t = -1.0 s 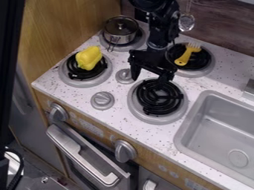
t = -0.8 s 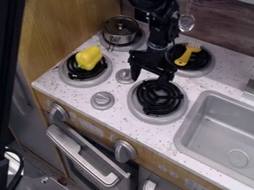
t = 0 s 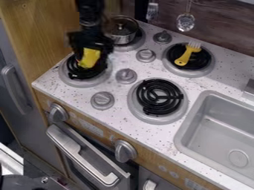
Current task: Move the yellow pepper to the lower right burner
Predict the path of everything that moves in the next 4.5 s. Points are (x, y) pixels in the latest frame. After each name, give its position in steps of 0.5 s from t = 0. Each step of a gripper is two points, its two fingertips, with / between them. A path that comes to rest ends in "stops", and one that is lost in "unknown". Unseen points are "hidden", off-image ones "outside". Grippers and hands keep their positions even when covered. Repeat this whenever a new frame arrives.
yellow bell pepper: (89, 58) (88, 57) (86, 56) (107, 66) (127, 77) (146, 85) (159, 86) (158, 80) (162, 68) (163, 86)
black robot gripper: (79, 61)/(101, 68) (76, 50)/(98, 54) (75, 60)/(98, 64) (94, 70)/(118, 75) (114, 80)/(139, 86) (132, 88)/(158, 96) (145, 91)/(170, 99) (141, 85)/(168, 94) (144, 73)/(172, 83) (147, 91)/(174, 100)

